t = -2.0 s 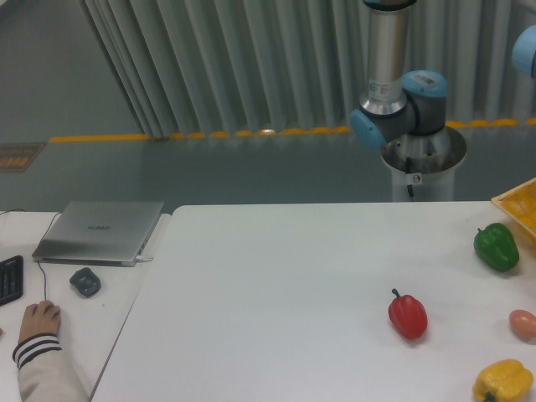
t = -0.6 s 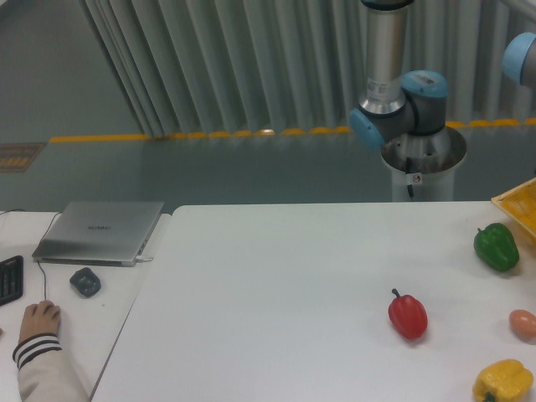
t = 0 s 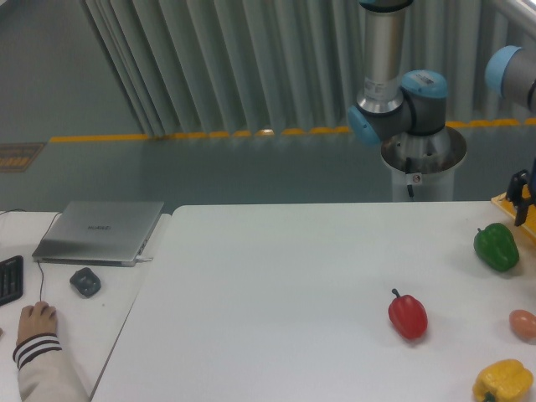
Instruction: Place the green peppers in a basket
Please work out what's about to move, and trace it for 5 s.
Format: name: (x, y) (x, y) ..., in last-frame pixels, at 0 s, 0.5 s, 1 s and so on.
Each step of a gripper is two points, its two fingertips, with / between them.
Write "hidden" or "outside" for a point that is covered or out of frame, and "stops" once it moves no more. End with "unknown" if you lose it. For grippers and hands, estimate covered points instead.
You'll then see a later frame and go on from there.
gripper: outside/(520, 228) (527, 247)/(488, 222) (515, 251)/(491, 218) (521, 250)/(513, 212) (503, 255)/(505, 217) (495, 252)/(504, 214) (493, 255)/(503, 217) (493, 259)/(503, 221) (492, 264)/(502, 225) stops

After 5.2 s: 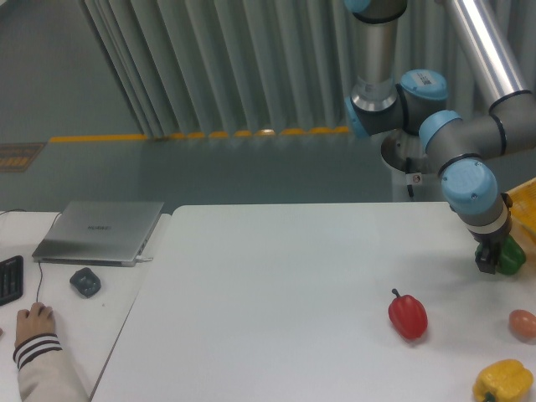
gripper: (498, 262)/(507, 223) (497, 264)/(507, 225) (495, 269)/(501, 233) (500, 262)/(503, 238) (524, 237)/(522, 214) outside outside outside outside outside outside

